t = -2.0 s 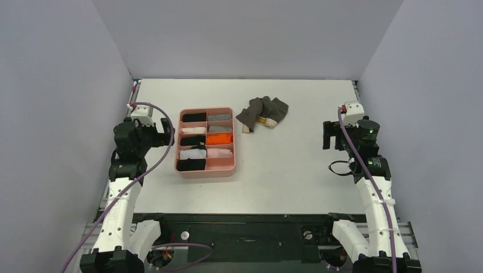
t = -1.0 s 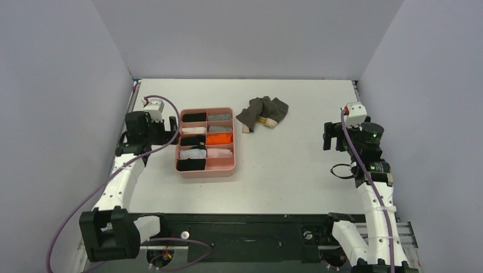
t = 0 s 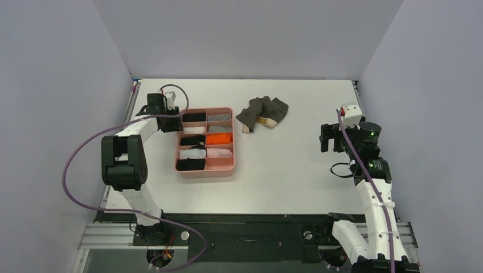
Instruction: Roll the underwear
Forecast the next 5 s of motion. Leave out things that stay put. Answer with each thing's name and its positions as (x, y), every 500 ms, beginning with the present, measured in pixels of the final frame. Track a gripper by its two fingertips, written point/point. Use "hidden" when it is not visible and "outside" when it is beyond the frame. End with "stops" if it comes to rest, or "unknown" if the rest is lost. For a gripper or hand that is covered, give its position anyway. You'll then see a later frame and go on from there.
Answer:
pink divided organizer tray: (206, 142) (200, 135) (193, 128) (187, 122) stops
dark olive underwear with beige waistband: (263, 113) (263, 113) (263, 113) (263, 113) (262, 113) (261, 115) (257, 125) (263, 132) (264, 135) (266, 136) (269, 136)
robot's left gripper: (178, 130)/(182, 129) (174, 118)/(174, 118) (166, 108)/(166, 108) (158, 110)/(170, 109) (148, 103)/(167, 102) (151, 108)/(170, 108) (195, 118)/(211, 132) (245, 135)/(253, 156) (266, 146)/(268, 168) (264, 147)/(264, 155) (260, 140)/(260, 140)
robot's right gripper: (320, 137)/(342, 133) (319, 138)/(340, 134) (315, 140)/(336, 135) (286, 130)/(302, 122) (250, 125)/(261, 117) (248, 128)/(249, 127) (262, 131)/(262, 131) (275, 145)/(275, 145) stops

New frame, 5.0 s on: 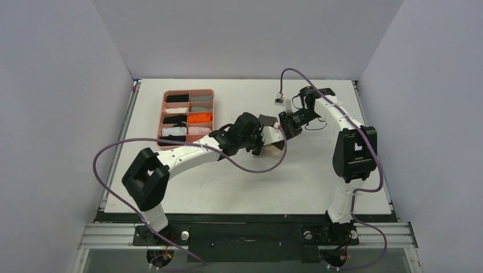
dark olive underwear with beige waistband: (269, 136) (271, 141) (266, 138) (265, 136) (264, 135) (265, 135) (265, 132) (264, 110) (262, 92) (266, 110) (243, 119)
robot's left gripper: (260, 139)/(260, 139) (262, 141)/(262, 141) (262, 124)/(262, 124) (269, 116)/(269, 116) (267, 114)/(267, 114) (269, 115)/(269, 115) (266, 114)/(266, 114) (252, 99)/(252, 99) (247, 64)/(247, 64) (242, 87)/(242, 87) (240, 75)/(240, 75)
robot's right gripper: (277, 143)/(277, 143) (278, 150)/(282, 148) (282, 156)/(287, 154) (279, 152)/(286, 149) (266, 147)/(274, 143) (265, 149)/(272, 146) (269, 150)/(269, 150) (288, 114)/(288, 114) (297, 90)/(297, 90) (295, 107)/(295, 107) (300, 109)/(300, 108)

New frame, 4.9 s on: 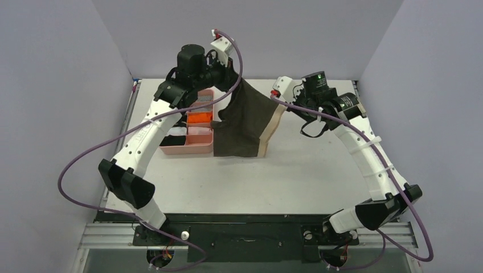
dark olive underwear with beige waistband: (246, 121) (241, 114) (267, 131) (280, 140) (281, 141) (281, 141) (281, 141) (280, 141) (280, 140) (279, 129) (268, 107)
robot's left gripper: (240, 77)/(240, 77) (247, 59)/(247, 59) (288, 118)/(288, 118) (274, 175)/(274, 175) (272, 173)/(274, 178) (272, 168)/(278, 181) (271, 170)/(275, 183) (274, 177)/(275, 184) (273, 178)/(273, 178) (265, 108)/(265, 108) (253, 79)/(253, 79)
robot's right gripper: (301, 111)/(301, 111) (302, 93)/(302, 93) (320, 95)/(321, 95) (320, 127)/(330, 126) (304, 151)/(312, 151) (303, 161)/(311, 161) (303, 160)/(305, 160) (302, 159)/(302, 159) (301, 154)/(301, 154) (295, 104)/(295, 104) (290, 79)/(290, 79)

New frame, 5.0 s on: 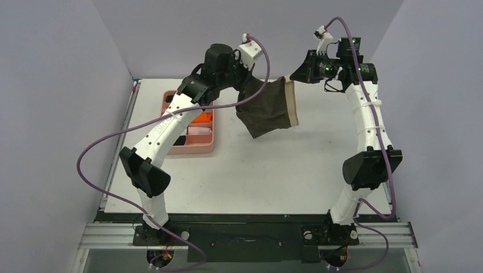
dark olive underwear with beige waistband: (267, 106) (268, 93) (270, 126) (270, 145) (271, 151) (272, 152) (272, 152) (270, 152) (267, 153) stops
robot's left gripper: (252, 77)/(252, 77) (251, 62)/(251, 62) (266, 143)/(266, 143) (265, 174)/(265, 174) (270, 185)/(272, 196) (263, 184)/(266, 199) (266, 191)/(267, 200) (264, 191)/(264, 191) (252, 189)/(252, 189) (249, 187)/(249, 187) (247, 185)/(247, 185)
robot's right gripper: (290, 77)/(290, 77) (288, 65)/(288, 65) (288, 122)/(288, 122) (296, 158)/(296, 158) (303, 173)/(308, 170) (310, 172)/(317, 168) (314, 167)/(321, 165) (312, 165)/(320, 162) (284, 132)/(292, 129) (282, 132)/(288, 130) (282, 126)/(288, 123)

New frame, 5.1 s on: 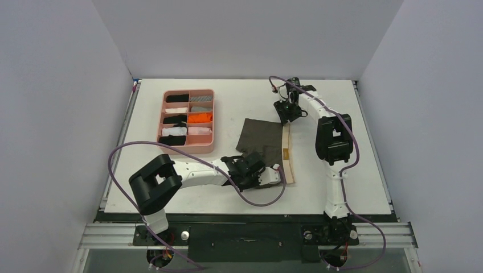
dark olive underwear with beige waistband: (264, 152) (263, 150) (261, 156) (260, 157) (259, 156) (258, 156) (257, 154) (257, 157) (258, 164) (263, 161) (263, 156)
robot's left gripper: (247, 184)/(247, 184) (244, 177)/(244, 177) (243, 192)/(243, 192) (248, 179)/(248, 179) (246, 178)/(246, 178) (245, 179)/(245, 179) (245, 178)/(245, 178) (242, 183)/(242, 183) (237, 182)/(237, 182) (248, 150)/(248, 150) (248, 135)/(248, 135)
robot's right gripper: (282, 124)/(288, 122) (282, 120)/(289, 117) (305, 139)/(314, 133) (302, 177)/(307, 169) (289, 190)/(291, 180) (288, 193)/(289, 183) (289, 187)/(289, 186) (284, 189)/(284, 189) (286, 189)/(286, 189) (295, 170)/(295, 170) (294, 152)/(294, 152)

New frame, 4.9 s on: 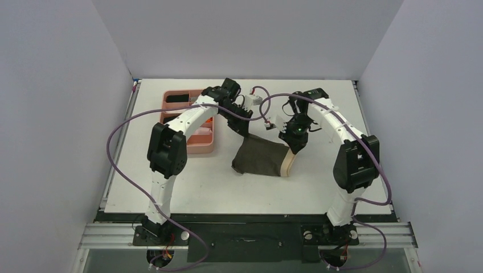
robot's left gripper: (248, 137)/(248, 137) (248, 134)/(248, 134) (250, 133)/(250, 133) (250, 133)/(251, 133) (240, 131)/(251, 138) (232, 117)/(247, 126) (232, 137)/(244, 150) (229, 142)/(240, 157) (229, 141)/(238, 158) (236, 137)/(247, 154) (258, 135)/(271, 152)
robot's right gripper: (294, 154)/(294, 154) (293, 150)/(294, 150) (295, 147)/(295, 145) (295, 152)/(296, 150) (290, 144)/(292, 143) (289, 141)/(291, 140) (286, 145)/(288, 144) (289, 149)/(291, 148) (293, 149)/(295, 147) (291, 150)/(293, 148) (291, 159)/(293, 158)

